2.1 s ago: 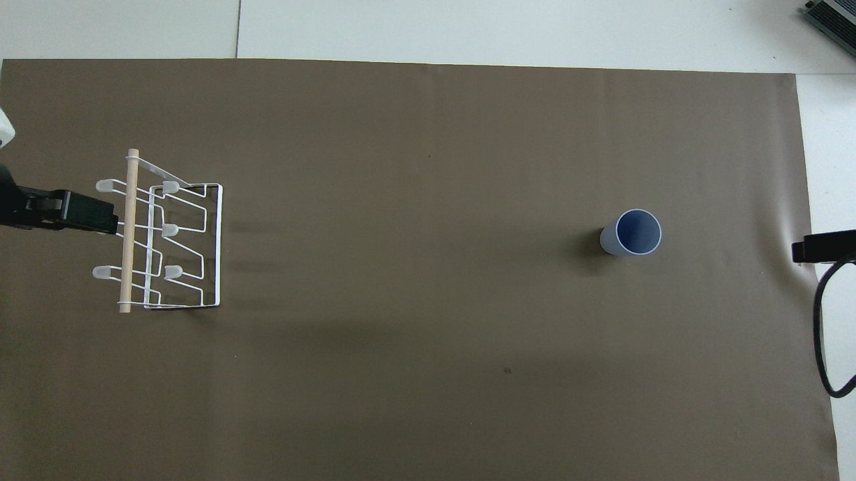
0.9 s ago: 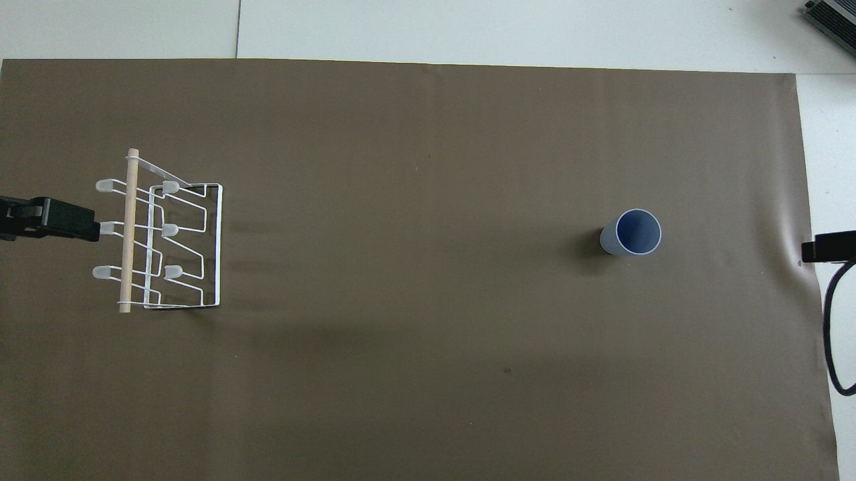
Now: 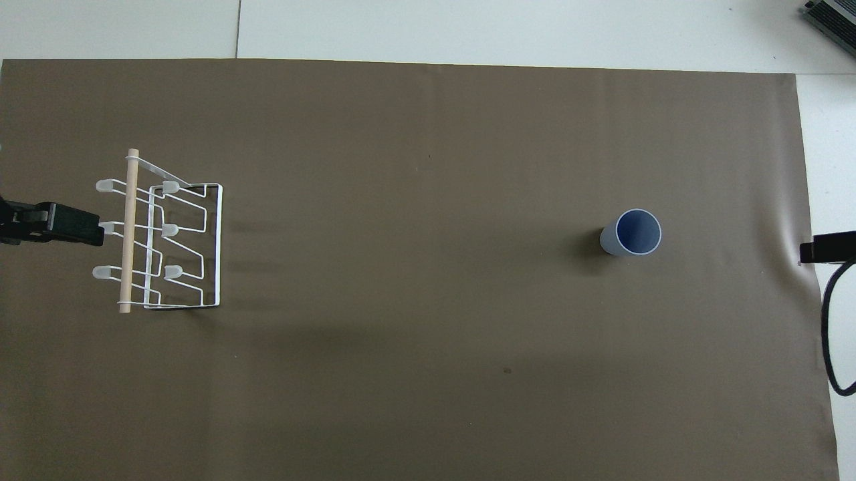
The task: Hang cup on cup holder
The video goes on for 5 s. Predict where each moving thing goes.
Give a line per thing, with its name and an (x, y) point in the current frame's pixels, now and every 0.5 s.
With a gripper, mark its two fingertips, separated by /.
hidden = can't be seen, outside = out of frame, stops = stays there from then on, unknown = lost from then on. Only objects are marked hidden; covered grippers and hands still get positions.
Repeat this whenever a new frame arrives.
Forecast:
robot's left gripper: (91, 236)/(12, 235) (92, 238)/(12, 237) (94, 242)/(14, 241) (94, 242)/(14, 241) (94, 243)/(15, 242) (95, 245)/(16, 244) (96, 245)/(17, 244) (98, 247)/(20, 246) stops
robot's right gripper: outside/(807, 254) (849, 234)/(777, 233) (771, 214)/(708, 216) (722, 215)/(668, 218) (694, 213)/(644, 216) (681, 224)/(631, 227) (679, 231)/(630, 233) (676, 237)/(628, 238) (666, 238)/(632, 239) (655, 238)/(640, 239) (649, 238)/(646, 238)

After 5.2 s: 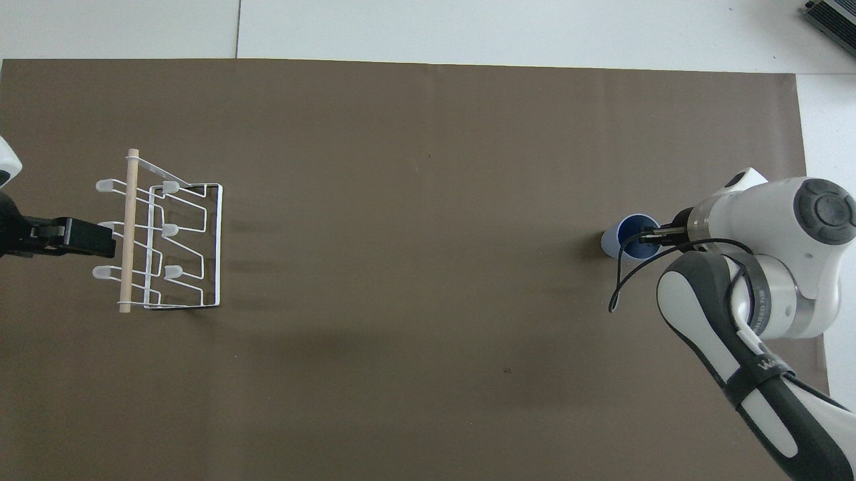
blue plastic cup: (631, 238) (630, 226) (599, 204) (550, 202) (490, 209) (434, 212) (382, 217) (335, 224) (309, 228) stops
robot's left gripper: (103, 248)/(25, 248) (106, 241)/(27, 245) (113, 246)/(34, 244) (142, 246)/(73, 254) (172, 226)/(125, 262) (191, 181)/(180, 251) (237, 184)/(241, 260) (270, 204)/(272, 279) (271, 190)/(280, 266) (276, 186)/(287, 261) (284, 195)/(292, 252)
robot's right gripper: (649, 238)/(646, 238) (651, 226)/(649, 226) (619, 203)/(616, 203) (561, 205)/(558, 205) (510, 212)/(508, 212) (457, 218)/(455, 217) (406, 231)/(403, 230) (359, 232)/(357, 231) (334, 241)/(331, 240) (332, 240)/(329, 239) (336, 234)/(333, 233)

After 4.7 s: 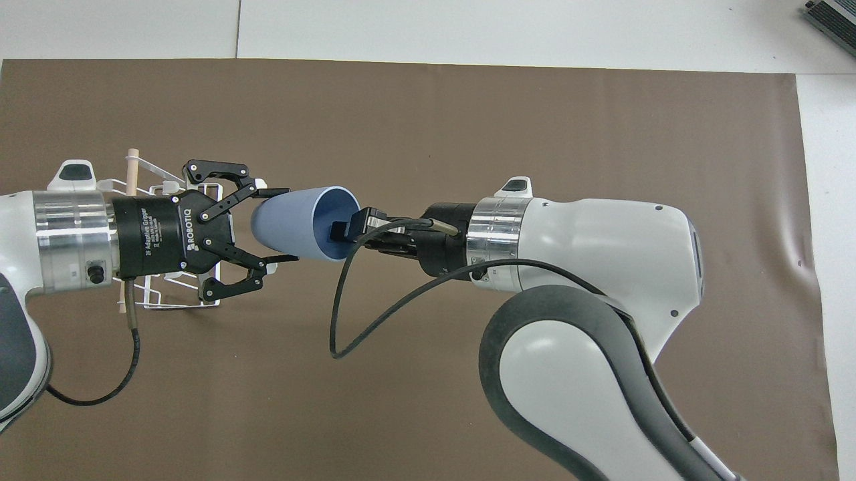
blue plastic cup: (308, 223) (308, 223) (308, 225) (284, 233) (244, 240) (226, 233) (170, 195) (164, 157) (154, 144) (162, 152) (169, 165)
robot's left gripper: (284, 195)/(292, 252) (285, 195)/(293, 252) (288, 195)/(295, 252) (264, 198)/(266, 253) (228, 202)/(217, 252) (218, 192)/(190, 235) (161, 149)/(120, 180) (164, 121)/(119, 142) (153, 110)/(109, 130) (162, 119)/(119, 138) (169, 133)/(126, 150)
robot's right gripper: (336, 234)/(333, 233) (337, 235)/(331, 232) (361, 240)/(321, 223) (376, 233)/(331, 214) (438, 207)/(390, 200) (518, 206)/(467, 212) (629, 199)/(575, 210) (700, 222)/(641, 231) (764, 247)/(698, 250) (805, 255)/(737, 250) (816, 256)/(748, 249)

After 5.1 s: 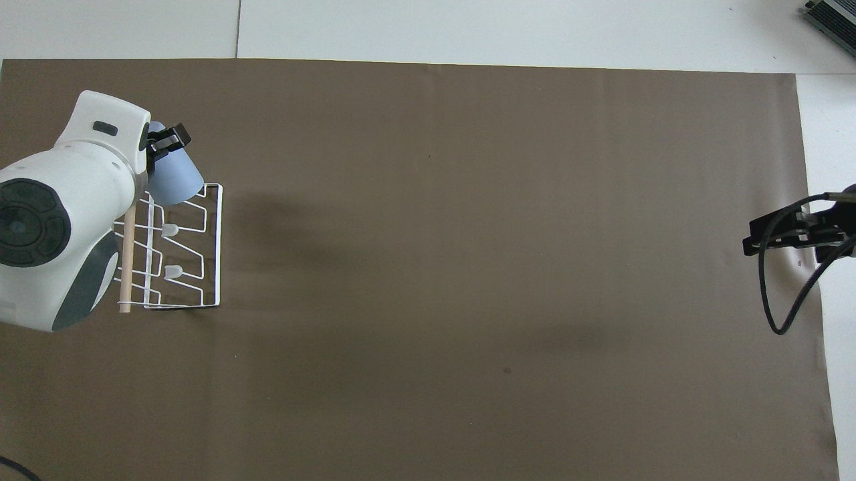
blue plastic cup: (170, 167) (168, 174) (171, 180) (186, 194) (188, 200) stops
robot's left gripper: (168, 134)/(126, 152) (166, 139)/(124, 157) (163, 149)/(121, 166) (165, 155)/(118, 175) (164, 149)/(107, 172) (158, 152)/(98, 171) (138, 168)/(69, 178) (124, 188)/(49, 195) (117, 211)/(40, 214) (100, 219)/(19, 214) (112, 223)/(35, 222)
robot's right gripper: (816, 255)/(748, 248) (818, 247)/(751, 243) (818, 245)/(751, 243) (814, 244)/(748, 243) (814, 244)/(748, 243) (814, 244)/(748, 243) (814, 244)/(748, 243) (814, 244)/(748, 243) (815, 236)/(748, 235) (822, 212)/(754, 210) (836, 203)/(766, 202)

